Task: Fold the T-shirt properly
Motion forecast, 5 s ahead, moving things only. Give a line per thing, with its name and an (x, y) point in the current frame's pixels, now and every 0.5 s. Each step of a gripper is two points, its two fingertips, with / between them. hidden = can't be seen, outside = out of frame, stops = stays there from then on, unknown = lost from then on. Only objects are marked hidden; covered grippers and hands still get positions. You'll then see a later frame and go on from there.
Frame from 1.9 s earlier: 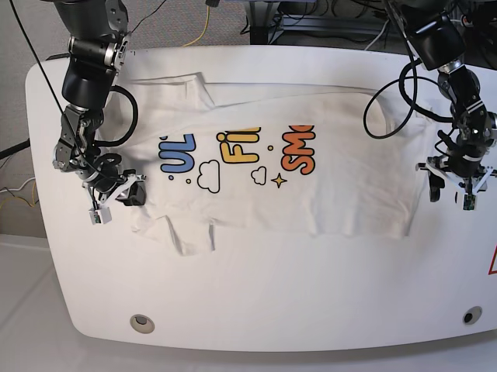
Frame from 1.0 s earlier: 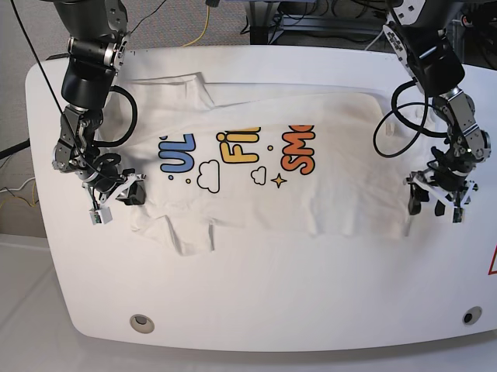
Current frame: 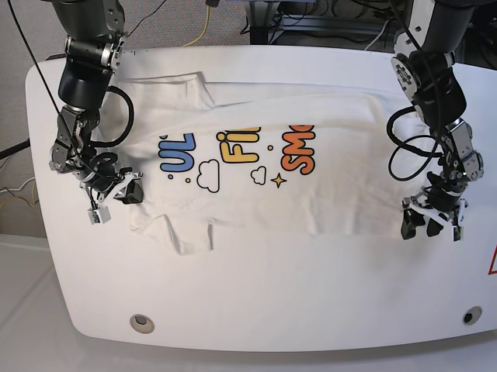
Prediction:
robot's left gripper: (428, 239)/(407, 240) (425, 234)/(404, 238) (419, 226)/(399, 230) (414, 226)/(395, 231) (405, 228)/(390, 231) (401, 226)/(400, 226) (412, 227)/(411, 227) (416, 233)/(415, 233) (416, 225)/(415, 225) (413, 221)/(411, 221) (413, 221)/(412, 221)
robot's right gripper: (139, 198)/(134, 198) (138, 198)/(133, 198) (138, 198)/(133, 198) (138, 198)/(133, 198) (138, 198)/(133, 198) (138, 198)/(133, 198) (139, 198)/(134, 198) (134, 202)/(128, 203) (130, 210)/(125, 211) (131, 205)/(121, 207) (136, 214)/(109, 215)

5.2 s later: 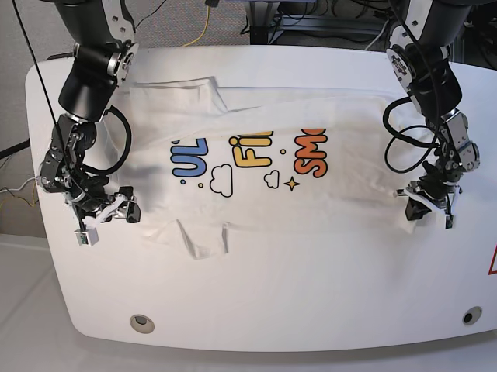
white printed T-shirt: (271, 162) (271, 162) (271, 162) (271, 162) (271, 162) (269, 160) (266, 158) (265, 156) (265, 153) (265, 149) (264, 145)
robot's left gripper: (413, 221)/(412, 221) (412, 217)/(411, 218) (412, 217)/(411, 217) (412, 218)/(410, 218) (412, 218)/(411, 218) (412, 218)/(411, 218) (411, 216)/(410, 216) (411, 213)/(410, 213) (418, 212)/(417, 212) (415, 215)/(414, 215) (409, 202)/(407, 201)
robot's right gripper: (135, 218)/(110, 217) (142, 215)/(117, 212) (151, 212)/(127, 208) (164, 212)/(141, 209) (155, 206)/(150, 205) (148, 205)/(144, 204) (140, 208)/(136, 208) (148, 196)/(144, 197) (142, 195)/(138, 195) (138, 187)/(133, 188) (134, 181)/(129, 182)

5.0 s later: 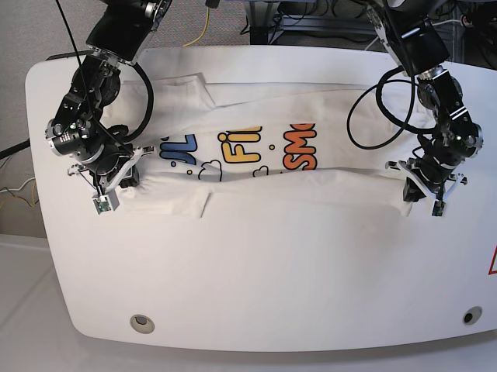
white printed T-shirt: (264, 145) (263, 142) (262, 137) (262, 131) (262, 129) (259, 122) (256, 116) (254, 113) stops
robot's left gripper: (409, 202)/(407, 201) (413, 196)/(411, 196) (414, 190)/(413, 190) (416, 183)/(415, 183) (421, 181)/(419, 180) (419, 167)/(417, 166) (412, 149)/(411, 148) (404, 136)/(402, 135) (404, 138)/(402, 138) (415, 141)/(393, 136) (418, 144)/(394, 137)
robot's right gripper: (134, 181)/(129, 182) (130, 171)/(125, 172) (121, 166)/(116, 167) (114, 155)/(109, 156) (114, 137)/(109, 138) (117, 121)/(112, 122) (119, 112)/(114, 113) (124, 107)/(119, 108) (124, 107)/(119, 108) (135, 101)/(110, 107) (137, 100)/(104, 107)

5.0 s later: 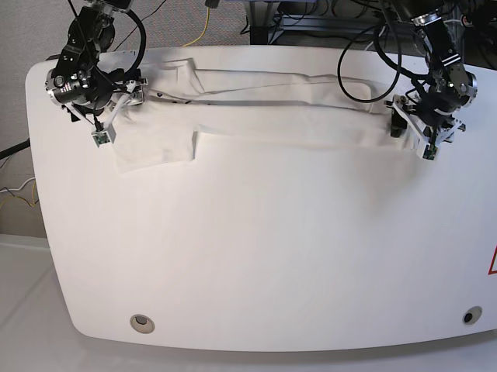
robot's left gripper: (418, 144)/(394, 137) (421, 152)/(397, 144) (426, 159)/(401, 151) (429, 165)/(404, 158) (430, 165)/(405, 158) (430, 166)/(405, 158) (431, 171)/(406, 163) stops
robot's right gripper: (137, 100)/(104, 107) (134, 118)/(98, 126) (130, 131)/(93, 139) (134, 150)/(98, 158) (144, 157)/(111, 162) (143, 157)/(111, 162) (136, 153)/(105, 159) (150, 155)/(120, 160) (143, 150)/(134, 152) (136, 143)/(130, 145) (124, 153)/(117, 155)

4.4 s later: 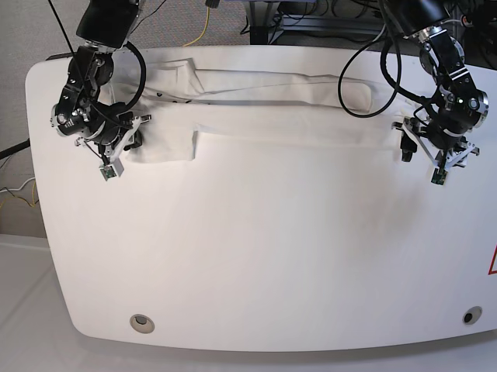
robot's right gripper: (138, 143)/(132, 145) (124, 154)/(117, 156) (145, 150)/(112, 160) (142, 152)/(116, 154) (137, 155)/(113, 157) (144, 150)/(119, 152) (160, 148)/(139, 152) (153, 150)/(144, 151) (149, 150)/(148, 150) (148, 150)/(147, 150) (137, 149)/(136, 150)

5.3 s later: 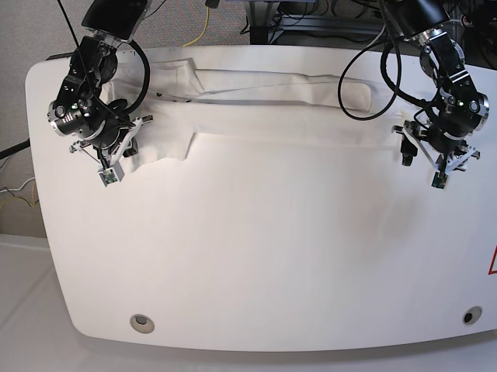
white printed T-shirt: (252, 110) (251, 108) (251, 105) (251, 103) stops
robot's left gripper: (432, 173)/(406, 166) (432, 174)/(406, 167) (429, 176)/(403, 168) (427, 177)/(402, 170) (424, 174)/(399, 166) (423, 173)/(398, 165) (424, 172)/(399, 165) (424, 173)/(399, 165) (429, 181)/(403, 173) (411, 164)/(389, 157) (390, 131)/(389, 131)
robot's right gripper: (134, 150)/(132, 151) (122, 143)/(121, 143) (129, 126)/(128, 126) (142, 110)/(141, 111) (145, 95)/(144, 95) (136, 92)/(135, 93) (135, 85)/(118, 90) (143, 83)/(111, 94) (149, 99)/(118, 109) (140, 101)/(129, 104) (135, 102)/(131, 103)

